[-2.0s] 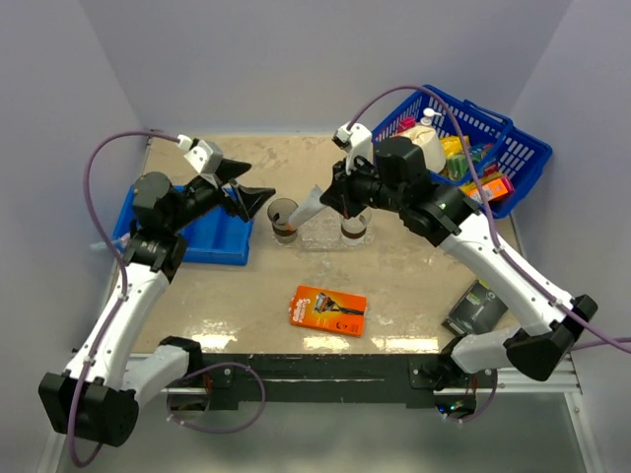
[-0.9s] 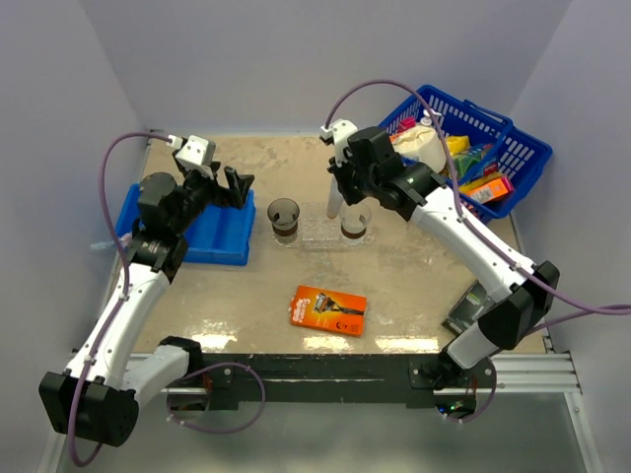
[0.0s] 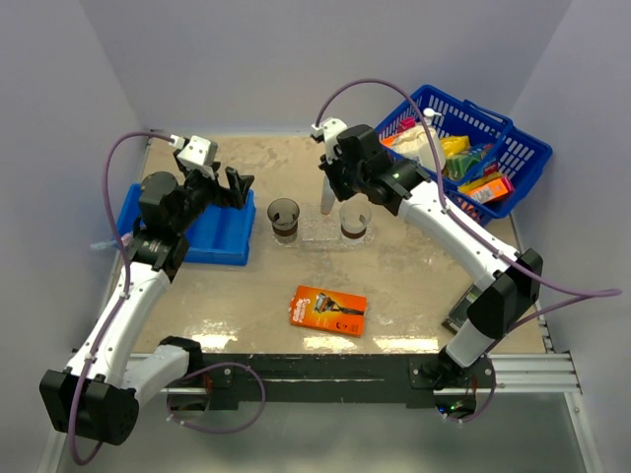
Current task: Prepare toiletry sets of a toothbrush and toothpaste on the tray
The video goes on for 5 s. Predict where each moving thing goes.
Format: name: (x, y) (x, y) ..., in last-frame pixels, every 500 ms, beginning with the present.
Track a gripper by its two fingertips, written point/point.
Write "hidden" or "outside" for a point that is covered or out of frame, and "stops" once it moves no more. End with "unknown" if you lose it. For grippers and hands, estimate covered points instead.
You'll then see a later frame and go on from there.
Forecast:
white toothpaste tube with orange cap: (328, 193) (327, 196) (328, 195) (328, 199) (328, 204) (329, 208) stops
robot's left gripper: (221, 163)/(252, 176) (221, 164)/(252, 176) (221, 164)/(252, 177) (220, 165)/(252, 177) (220, 165)/(252, 177) (220, 165)/(252, 177) (220, 165)/(252, 177) (221, 166)/(252, 178) (220, 167)/(251, 178) (199, 170)/(231, 175) (176, 186)/(196, 186)
robot's right gripper: (333, 184)/(333, 184) (331, 186)/(331, 186) (332, 185)/(332, 185) (330, 186)/(330, 186) (329, 192)/(329, 192) (332, 196)/(332, 196) (331, 196)/(332, 195) (325, 200)/(339, 190) (321, 196)/(340, 183) (343, 185)/(363, 176) (357, 182)/(370, 175)

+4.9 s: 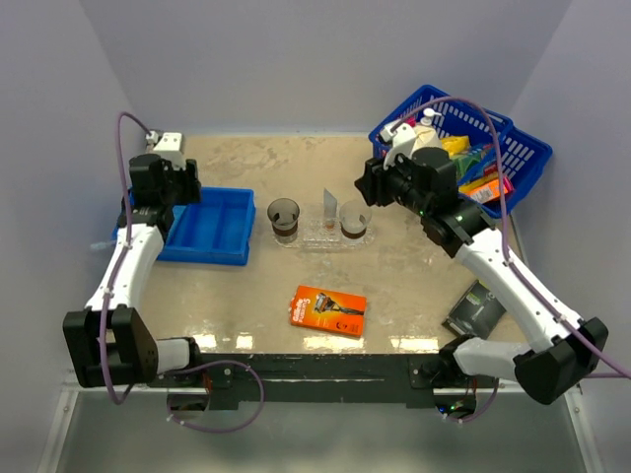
blue toothpaste tube: (172, 226) (172, 226) (172, 226) (172, 226) (172, 226) (173, 225) (178, 222) (175, 212) (186, 194) (228, 178) (263, 190)
robot's left gripper: (178, 184)/(199, 184) (161, 206)/(171, 204) (170, 215)/(178, 214) (167, 223)/(180, 222) (164, 224)/(184, 223) (169, 226)/(178, 225) (177, 219)/(180, 218) (173, 209)/(176, 209) (178, 190)/(181, 191) (222, 182)/(226, 184) (259, 197)/(262, 199)
robot's right gripper: (356, 182)/(370, 175) (368, 183)/(383, 175) (368, 187)/(382, 179) (369, 186)/(384, 178) (369, 186)/(384, 178) (370, 187)/(385, 178) (372, 186)/(387, 177) (372, 186)/(387, 178) (367, 184)/(389, 172) (333, 194)/(351, 185) (292, 185)/(309, 178)

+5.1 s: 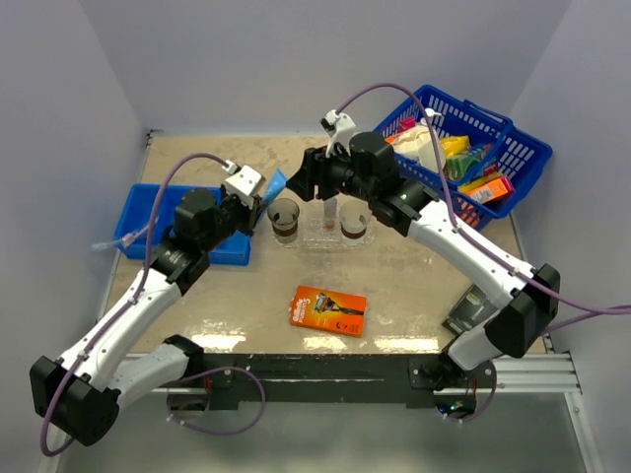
blue toothpaste tube: (270, 194) (279, 201) (279, 200) (284, 200) (296, 207) (305, 220) (301, 238) (300, 238) (308, 229) (333, 203) (326, 201)
robot's left gripper: (264, 199)/(267, 201) (274, 204)/(277, 206) (273, 204)/(276, 206) (274, 204)/(277, 207) (283, 203)/(302, 228) (302, 218)/(306, 247) (313, 231)/(314, 252) (315, 241)/(315, 248) (304, 220)/(312, 246) (235, 174)/(266, 191) (225, 177)/(258, 189)
robot's right gripper: (288, 183)/(304, 176) (283, 183)/(293, 179) (284, 184)/(292, 181) (288, 182)/(288, 182) (302, 188)/(302, 188) (310, 205)/(310, 205) (304, 217)/(304, 217) (304, 218)/(304, 218) (311, 209)/(311, 209) (339, 188)/(339, 188) (323, 188)/(323, 188)

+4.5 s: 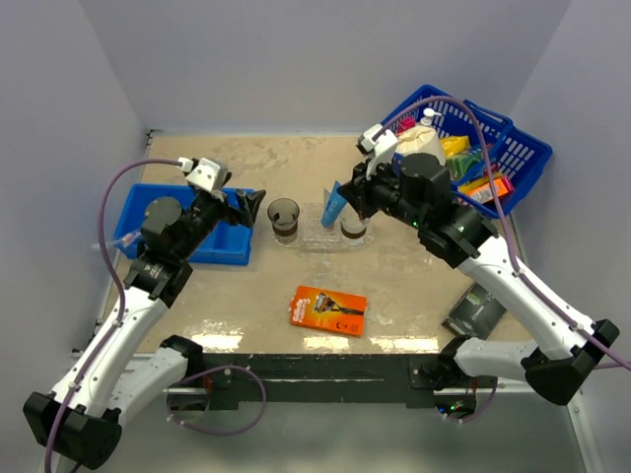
blue toothpaste tube: (334, 203) (326, 201) (317, 199) (312, 195) (313, 199) (314, 198) (314, 199) (314, 202) (314, 205) (314, 207) (314, 210)
robot's right gripper: (339, 188)/(339, 188) (321, 188)/(321, 188) (315, 188)/(315, 188) (310, 182)/(310, 182) (311, 185)/(311, 185) (311, 186)/(311, 186) (311, 187)/(311, 187) (309, 189)/(309, 189) (310, 193)/(310, 193) (308, 198)/(308, 198) (309, 199)/(309, 199)

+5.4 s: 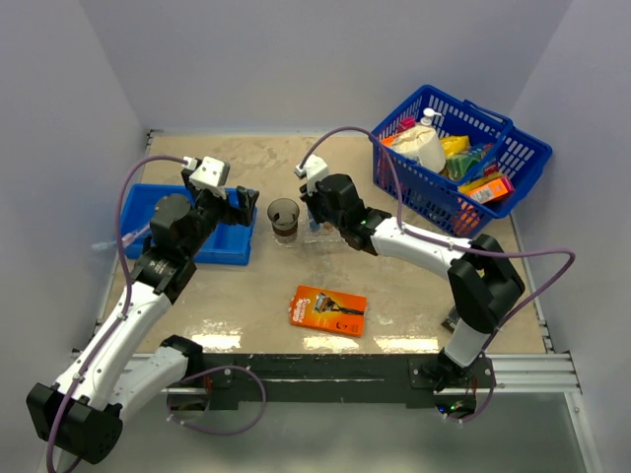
robot's right gripper: (308, 201)/(311, 198) (303, 203)/(315, 195) (302, 198)/(318, 186) (311, 222)/(324, 209) (314, 241)/(325, 229) (317, 244)/(326, 233) (318, 242)/(329, 229) (316, 241)/(326, 229) (319, 237)/(326, 228) (318, 237)/(328, 226) (312, 235)/(327, 218)

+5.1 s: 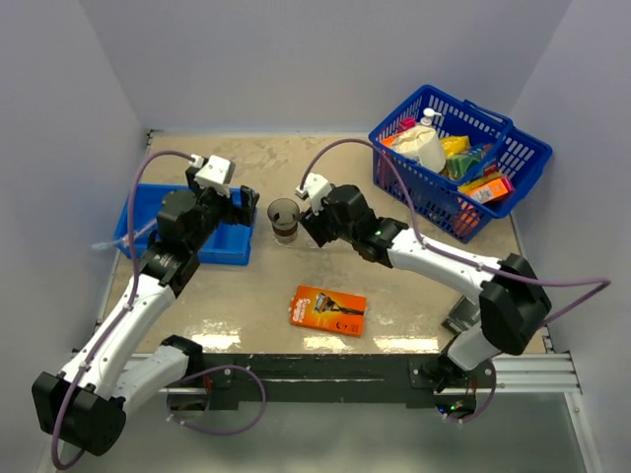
pink wrapped toothbrush: (137, 233) hidden hidden hidden (137, 231) (139, 226) (138, 226) (141, 227) hidden hidden (163, 187)
robot's left gripper: (224, 181)/(257, 193) (176, 185)/(209, 189) (118, 215)/(143, 205) (113, 233)/(135, 222) (120, 235)/(135, 228) (124, 230)/(128, 228) (119, 226)/(128, 221) (127, 238)/(144, 232) (136, 238)/(143, 236) (125, 223)/(131, 221) (157, 197)/(163, 196)
robot's right gripper: (310, 227)/(326, 210) (354, 199)/(372, 190) (361, 196)/(378, 187) (361, 196)/(379, 187) (359, 198)/(377, 189) (359, 200)/(377, 191) (360, 199)/(378, 191) (357, 200)/(376, 191) (357, 201)/(375, 191) (358, 204)/(376, 194) (338, 204)/(356, 190)

